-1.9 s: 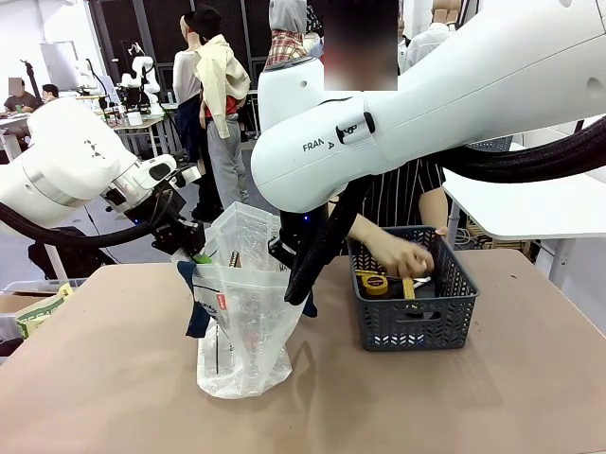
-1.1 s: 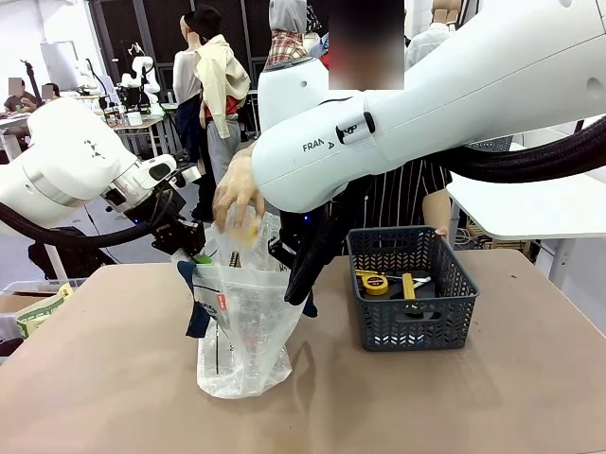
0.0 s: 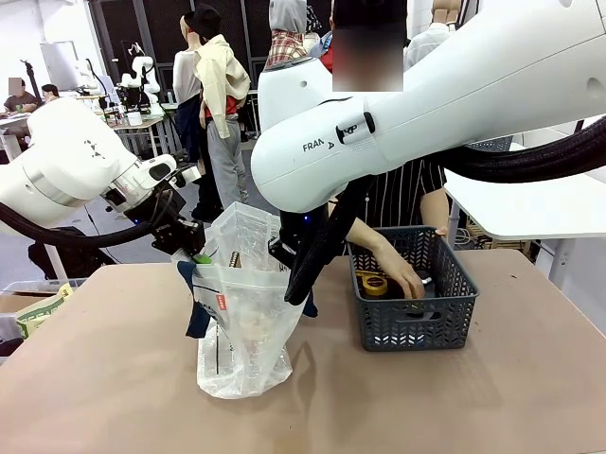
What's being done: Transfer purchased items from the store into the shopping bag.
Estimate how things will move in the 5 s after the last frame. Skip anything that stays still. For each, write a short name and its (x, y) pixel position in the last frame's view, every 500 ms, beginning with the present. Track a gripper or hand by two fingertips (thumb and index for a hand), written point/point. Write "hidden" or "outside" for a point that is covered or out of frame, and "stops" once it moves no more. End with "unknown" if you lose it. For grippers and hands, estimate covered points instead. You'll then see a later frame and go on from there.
yellow tape measure: (375, 284) (373, 287) (370, 265) hidden hidden (244, 219) hidden hidden hidden hidden hidden
yellow utility knife: (409, 291) (393, 292) (386, 273) hidden hidden (256, 197) hidden hidden hidden hidden hidden
yellow-handled metal tool: (394, 278) (395, 281) (400, 260) hidden hidden (227, 185) hidden hidden hidden hidden hidden
hand on the left: (417, 282)/(420, 298) (415, 283)/(418, 294) (416, 258)/(419, 270) outside outside (255, 203)/(230, 212) (275, 237)/(213, 255) outside (389, 286)/(386, 302) (384, 294)/(381, 309) (383, 291)/(377, 303)

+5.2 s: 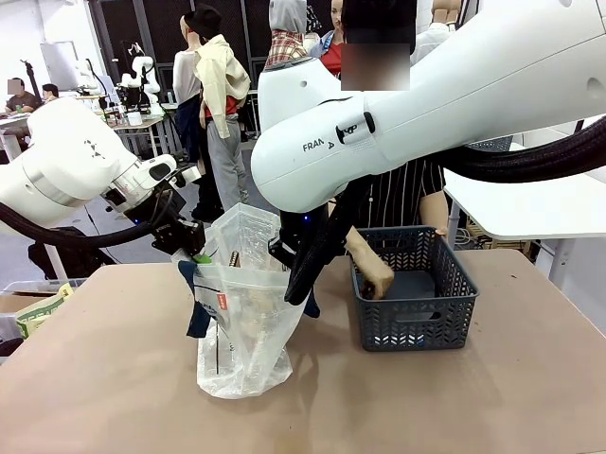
red and black screwdriver: (371, 293) (413, 284) (418, 287) (419, 290) (413, 295) (403, 310) (334, 237) (264, 164) hidden hidden hidden
blue and white tube: (396, 340) (396, 340) (396, 340) (396, 340) (395, 338) (394, 333) (330, 259) (267, 185) hidden hidden hidden
hand on the left: (383, 288)/(376, 299) (411, 288)/(406, 302) (420, 288)/(412, 301) (422, 289)/(413, 304) (414, 296)/(407, 312) (404, 309)/(400, 323) (342, 240)/(331, 255) (279, 170)/(262, 186) (259, 190)/(232, 207) (265, 237)/(228, 256) outside

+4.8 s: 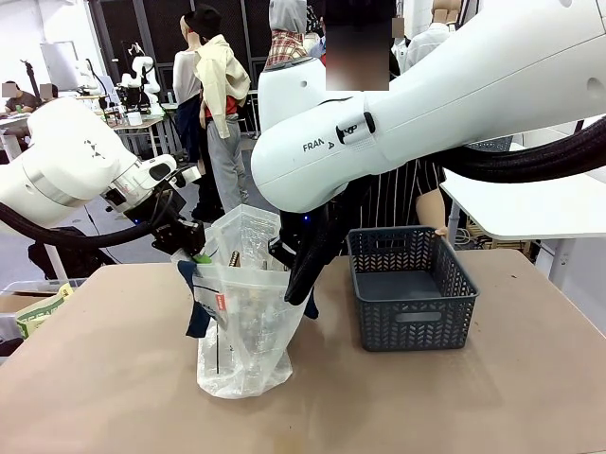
dark gray plastic basket: (412, 288) (411, 283) (437, 224) (472, 191) (501, 174) (518, 175) (530, 176) (536, 177) (540, 178) stops
hand on the left: outside (358, 232)/(349, 265) (372, 190)/(377, 201) (417, 177)/(441, 186) (466, 171)/(488, 180) (489, 163)/(511, 170) (505, 159)/(528, 165) (510, 162)/(537, 168) (514, 165)/(542, 172) (517, 168)/(540, 180) (517, 168)/(540, 182)
hand on the right: (436, 232)/(445, 245) (419, 219)/(437, 233) (409, 185)/(427, 184) outside outside outside outside outside outside outside outside
robot's left gripper: (208, 266)/(208, 266) (220, 264)/(211, 267) (239, 248)/(222, 260) (238, 239)/(226, 257) (242, 238)/(233, 256) (242, 238)/(235, 253) (250, 241)/(242, 256) (253, 255)/(244, 268) (255, 263)/(250, 269) (254, 264)/(254, 265) (254, 264)/(254, 265)
robot's right gripper: (311, 282)/(310, 282) (299, 279)/(298, 279) (281, 278)/(280, 278) (267, 279)/(266, 279) (247, 283)/(246, 283) (236, 286)/(235, 286) (230, 287)/(229, 287) (227, 288)/(227, 288) (228, 287)/(227, 288) (229, 286)/(228, 286) (231, 280)/(226, 281)

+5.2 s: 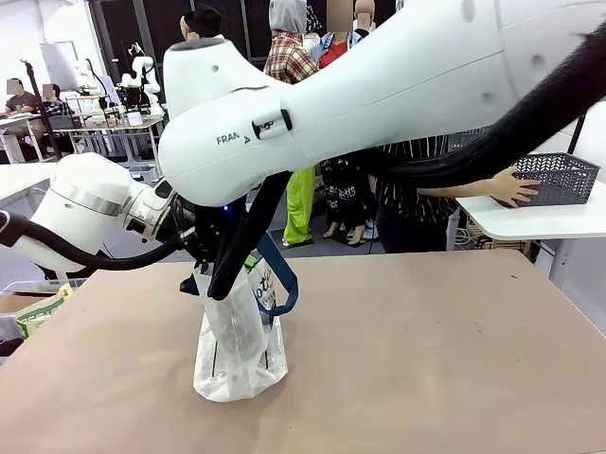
translucent shopping bag with blue handles: (240, 310) (240, 310) (240, 310) (238, 307) (236, 303) (218, 296) (179, 293) (127, 301) (76, 308) (44, 314) (42, 319)
gray perforated basket: (485, 139) (485, 139) (485, 139) (486, 139) (487, 138) (499, 141) (510, 147) (510, 153) (511, 159) stops
hand on the left: (517, 168)/(540, 182) (518, 168)/(537, 182) (521, 167)/(535, 182) (519, 168)/(532, 182) (518, 169)/(529, 182) stops
hand on the right: outside outside outside outside (460, 128)/(466, 145) (468, 131)/(471, 148) (476, 136)/(476, 154) (477, 142)/(475, 161) (478, 148)/(475, 167) stops
robot's left gripper: (254, 265)/(254, 266) (254, 266)/(253, 266) (250, 265)/(250, 265) (245, 264)/(245, 264) (242, 258)/(242, 258) (216, 234)/(216, 234) (171, 217)/(170, 217) (108, 197)/(108, 197) (51, 223)/(50, 224) (45, 241)/(39, 242) (74, 198)/(44, 205)
robot's right gripper: (237, 269)/(221, 273) (286, 240)/(243, 248) (417, 206)/(361, 201) (582, 223)/(515, 206) outside/(552, 226) outside/(549, 218) stops

